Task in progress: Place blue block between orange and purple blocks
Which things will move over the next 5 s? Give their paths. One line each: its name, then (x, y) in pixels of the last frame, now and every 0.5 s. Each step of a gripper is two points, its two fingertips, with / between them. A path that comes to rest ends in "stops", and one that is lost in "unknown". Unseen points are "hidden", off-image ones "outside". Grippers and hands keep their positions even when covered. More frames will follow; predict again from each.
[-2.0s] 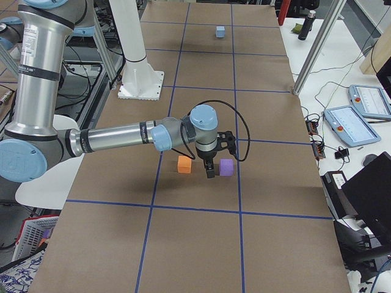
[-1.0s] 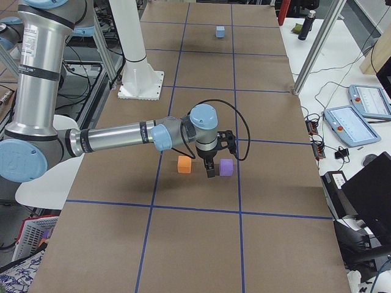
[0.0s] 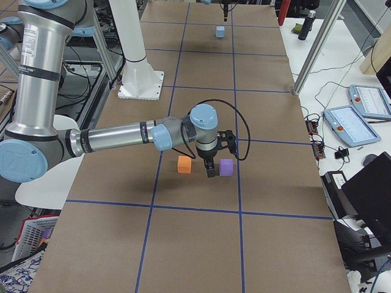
light blue block: (220, 32) (220, 32) (220, 32) (220, 32) (222, 41) (223, 52) (215, 75) (212, 83) (212, 85) hidden hidden
robot's left gripper: (227, 15)/(226, 20) (224, 25)/(224, 31) (221, 28)/(221, 34) (221, 31)/(221, 34) (227, 31)/(226, 34) (223, 50)/(223, 54) (213, 75)/(213, 80) (212, 83)/(212, 88) (217, 67)/(217, 76) (225, 32)/(222, 40) (230, 2)/(225, 8)
robot's right gripper: (207, 156)/(211, 175) (207, 156)/(211, 175) (207, 156)/(211, 175) (207, 156)/(211, 175) (207, 156)/(211, 174) (207, 156)/(211, 174) (207, 156)/(211, 174) (207, 156)/(211, 174) (209, 151)/(213, 170) (219, 121)/(221, 138) (215, 92)/(215, 106)

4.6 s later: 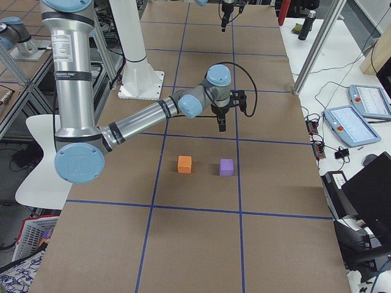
light blue block: hidden hidden (212, 85) (212, 85) (212, 85) (214, 87) (218, 91) (221, 94) (217, 117) (213, 141) (209, 165)
robot's left gripper: (227, 24)/(224, 31) outside/(225, 3) outside outside outside outside outside outside stops
robot's right gripper: (220, 113)/(222, 129) (213, 85)/(213, 98) (211, 71)/(211, 80) (212, 76)/(211, 85) (210, 82)/(211, 91) (210, 84)/(210, 89) (214, 82)/(214, 87) (219, 90)/(220, 97) (218, 121)/(218, 129) (211, 146)/(210, 155) (208, 161)/(206, 171)

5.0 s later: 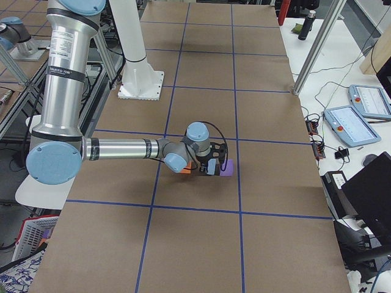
robot's right gripper: (208, 161)/(206, 171) (206, 161)/(205, 171) (203, 159)/(205, 175) (207, 157)/(209, 174) (212, 154)/(216, 172) (202, 172)/(206, 192) (199, 176)/(202, 196) stops

